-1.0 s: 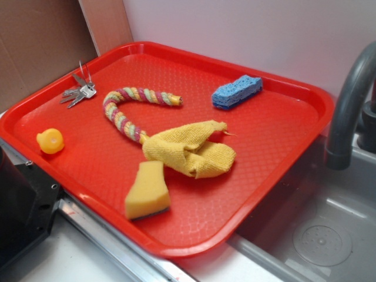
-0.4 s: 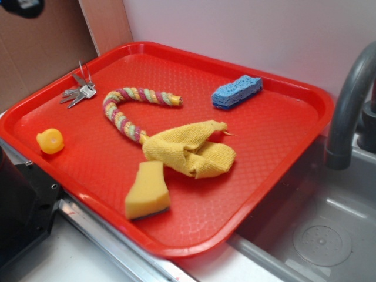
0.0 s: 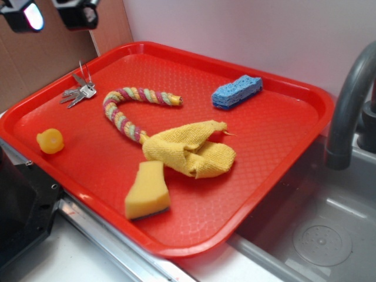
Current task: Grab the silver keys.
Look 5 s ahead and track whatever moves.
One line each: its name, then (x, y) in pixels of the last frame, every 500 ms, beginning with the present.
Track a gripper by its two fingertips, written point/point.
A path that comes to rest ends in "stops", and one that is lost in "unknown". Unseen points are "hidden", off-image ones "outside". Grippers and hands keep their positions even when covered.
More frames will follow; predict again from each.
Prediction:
silver keys: (81, 89) (81, 89) (81, 89) (81, 90) (81, 90) (79, 91) (75, 94) (79, 94) (72, 62) (55, 7) (59, 1)
robot's right gripper: (40, 31)/(83, 29) (64, 53)/(105, 47) (66, 66)/(104, 62) (80, 62)/(117, 55) (88, 72)/(119, 66) (94, 77)/(106, 75) (95, 82)/(105, 82) (95, 82)/(105, 81) (63, 43)/(74, 43) outside outside

